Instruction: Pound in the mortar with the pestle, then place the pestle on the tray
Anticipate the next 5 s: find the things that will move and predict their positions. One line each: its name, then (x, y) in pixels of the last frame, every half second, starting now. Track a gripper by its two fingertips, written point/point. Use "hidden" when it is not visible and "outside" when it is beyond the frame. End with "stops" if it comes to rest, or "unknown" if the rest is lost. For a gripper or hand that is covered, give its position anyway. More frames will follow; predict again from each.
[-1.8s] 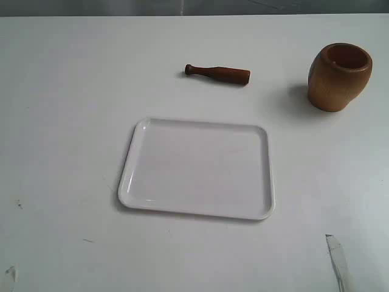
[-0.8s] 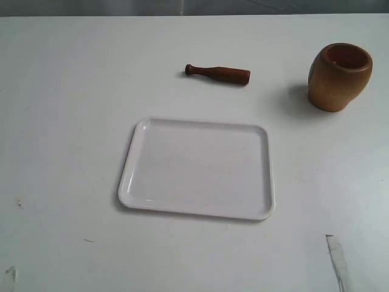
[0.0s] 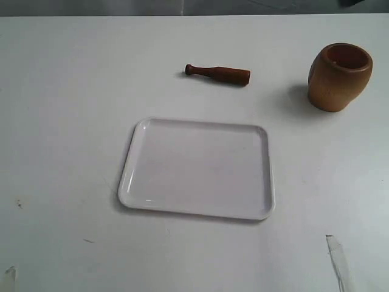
dark wooden pestle: (219, 75) (219, 75) (219, 75) (219, 75) (217, 66) (215, 55) (220, 38) (271, 2) (318, 22) (348, 48) (359, 24)
robot's right gripper: outside (199, 29)/(199, 29) (201, 73)/(209, 46) (205, 81)/(209, 58) (198, 82)/(201, 64) (203, 75)/(206, 64) (192, 20)/(198, 12) outside outside (363, 10)/(377, 10) outside

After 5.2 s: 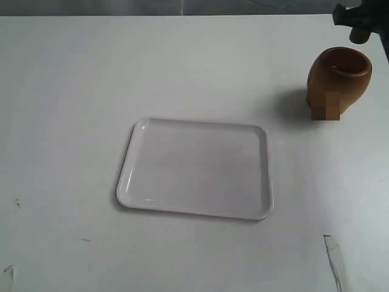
dark wooden pestle: (364, 15) (351, 44) (367, 9) (355, 28) (352, 38) (344, 48) (381, 2) (347, 47) (350, 42) (342, 37) (315, 8)
robot's right gripper: outside (355, 8)/(370, 7) outside (350, 9)/(365, 7) outside (344, 18)/(358, 16) outside (349, 19)/(363, 18) outside outside outside

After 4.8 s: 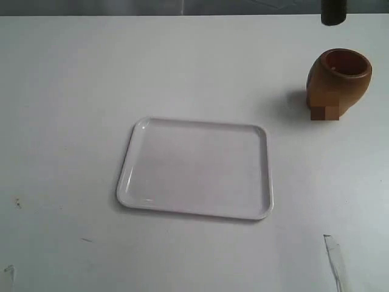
dark wooden pestle: (334, 5) (288, 12) (264, 35) (211, 125) (198, 138) (194, 155) (195, 160) stops
robot's right gripper: outside outside (231, 37)/(237, 23) (187, 137)/(188, 126) (164, 140)/(164, 128) (180, 161)/(185, 131) outside outside outside (386, 139)/(386, 139) (348, 175)/(348, 175)

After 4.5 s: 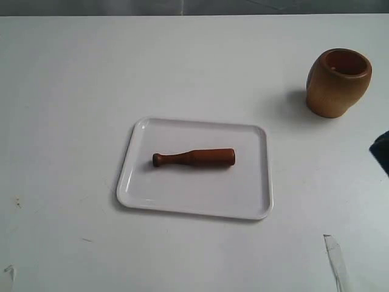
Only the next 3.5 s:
robot's right gripper: (386, 139)/(386, 139) (348, 175)/(348, 175) (343, 201)/(343, 201) outside outside stops

